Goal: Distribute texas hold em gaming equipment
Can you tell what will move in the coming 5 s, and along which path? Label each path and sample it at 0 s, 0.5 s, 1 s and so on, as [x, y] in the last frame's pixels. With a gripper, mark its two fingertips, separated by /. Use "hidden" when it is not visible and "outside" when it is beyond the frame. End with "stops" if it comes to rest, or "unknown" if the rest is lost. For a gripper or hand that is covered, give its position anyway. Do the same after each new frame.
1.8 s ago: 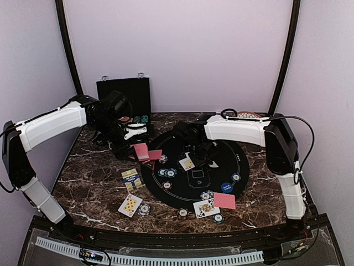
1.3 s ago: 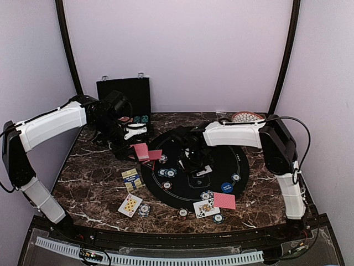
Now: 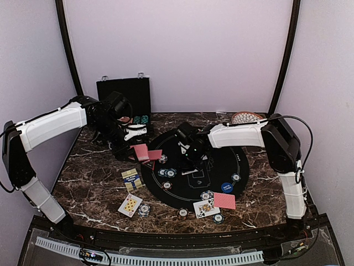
red-backed card deck: [140, 152] [140, 153] [140, 153] [139, 152] [139, 152] [140, 149] [141, 148] [144, 146] [149, 144] [152, 144] [155, 144]
red-backed playing card: [140, 151] [140, 152] [140, 151] [139, 151] [139, 151] [140, 147] [141, 146] [144, 144] [149, 142] [152, 142] [155, 143]
robot's left gripper: [135, 148]/[137, 161] [135, 148]/[137, 162] [134, 149]/[136, 162] [134, 147]/[136, 161] [134, 147]/[136, 161] [135, 145]/[137, 158] [136, 144]/[138, 158] [139, 141]/[141, 154] [145, 140]/[147, 153] [149, 139]/[151, 151] [149, 140]/[152, 152]
robot's right gripper: [180, 171]/[181, 171] [177, 170]/[185, 171] [182, 153]/[191, 156] [174, 157]/[182, 160] [178, 161]/[186, 163] [170, 148]/[183, 155] [154, 136]/[163, 149] [142, 141]/[150, 154] [139, 145]/[148, 155] [144, 145]/[152, 153] [145, 147]/[153, 154]

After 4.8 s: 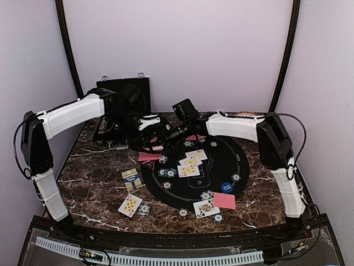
robot's right gripper: [144, 146]/[153, 154] [147, 147]/[154, 154] [151, 148]/[158, 155] [157, 144]/[163, 153] [153, 140]/[159, 150] [154, 143]/[160, 151] [160, 143]/[164, 149] [165, 143]/[166, 146] [167, 141]/[168, 145] [165, 141]/[167, 147] [164, 143]/[165, 144]

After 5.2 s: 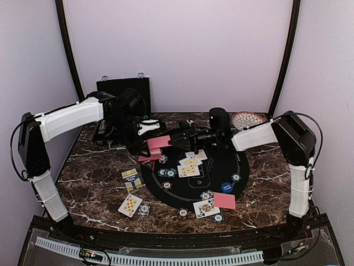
red-backed playing card: [159, 142] [199, 142] [209, 152] [211, 156] stops
red-backed playing card: [153, 145] [152, 146] [151, 146] [151, 145] [153, 143] [154, 141] [156, 141] [157, 142] [158, 142] stops
robot's right gripper: [170, 143]/[170, 144] [206, 143]/[206, 143] [218, 153]/[219, 155] [218, 147]/[228, 153] [173, 136]/[181, 146] [159, 138]/[166, 150] [153, 140]/[159, 151] [155, 143]/[161, 152] [161, 141]/[166, 150] [165, 136]/[168, 142] [165, 140]/[167, 145]

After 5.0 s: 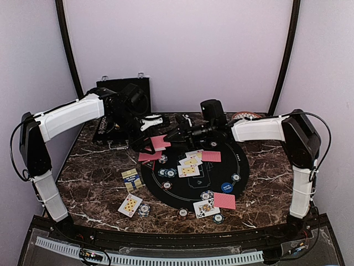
red-backed card deck: [157, 144] [157, 144] [157, 143] [156, 144] [142, 144] [119, 160] [111, 179] [111, 185] stops
red-backed playing card: [160, 141] [162, 141] [176, 139] [198, 150] [208, 164] [210, 170] stops
robot's left gripper: [152, 140]/[154, 153] [152, 139]/[154, 152] [152, 139]/[155, 152] [151, 140]/[154, 153] [139, 142]/[142, 154] [113, 154]/[117, 166] [104, 178]/[107, 191] [110, 177]/[114, 194] [109, 156]/[115, 175] [90, 135]/[105, 144] [89, 140]/[106, 144]
robot's right gripper: [164, 140]/[167, 145] [166, 142]/[167, 142] [182, 140]/[182, 140] [205, 148]/[205, 148] [215, 168]/[215, 168] [217, 163]/[227, 168] [217, 147]/[233, 155] [220, 148]/[237, 157] [239, 134]/[257, 142] [276, 139]/[295, 147] [276, 136]/[295, 143]

